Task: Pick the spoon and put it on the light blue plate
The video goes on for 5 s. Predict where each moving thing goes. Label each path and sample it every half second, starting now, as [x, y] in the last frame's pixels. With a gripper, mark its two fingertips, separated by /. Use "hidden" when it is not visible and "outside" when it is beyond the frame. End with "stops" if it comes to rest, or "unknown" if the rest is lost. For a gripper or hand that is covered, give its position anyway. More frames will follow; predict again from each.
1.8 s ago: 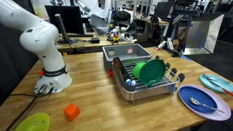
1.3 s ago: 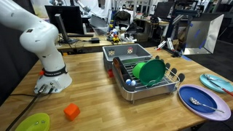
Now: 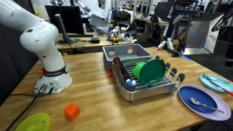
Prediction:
black robot gripper: outside outside outside [227, 96]/[224, 88] [228, 100]/[224, 92] [223, 104]/[220, 95] [216, 108]/[214, 98] [209, 112]/[208, 101] [206, 111]/[206, 101] [203, 110]/[206, 100] [202, 107]/[204, 102]

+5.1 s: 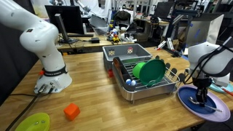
silver slotted spoon: [203, 104] [202, 102] [208, 100] [217, 94] [225, 88] [226, 87] [224, 82] [225, 78] [225, 78] [222, 79] [216, 82]
black robot gripper: [202, 106]/[204, 103] [202, 104]/[204, 101] [207, 101]/[208, 99] [219, 97]/[220, 94] outside outside [223, 86]/[225, 84] [224, 81]/[226, 80] [223, 80]/[225, 80] [220, 81]/[222, 80] [214, 82]/[217, 81]

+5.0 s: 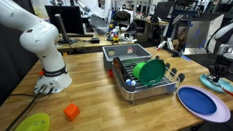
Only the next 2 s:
black robot gripper: [214, 82]/[217, 81] [211, 85]/[213, 84] [211, 85]/[213, 84] [207, 82]/[216, 84] [208, 76]/[223, 80]

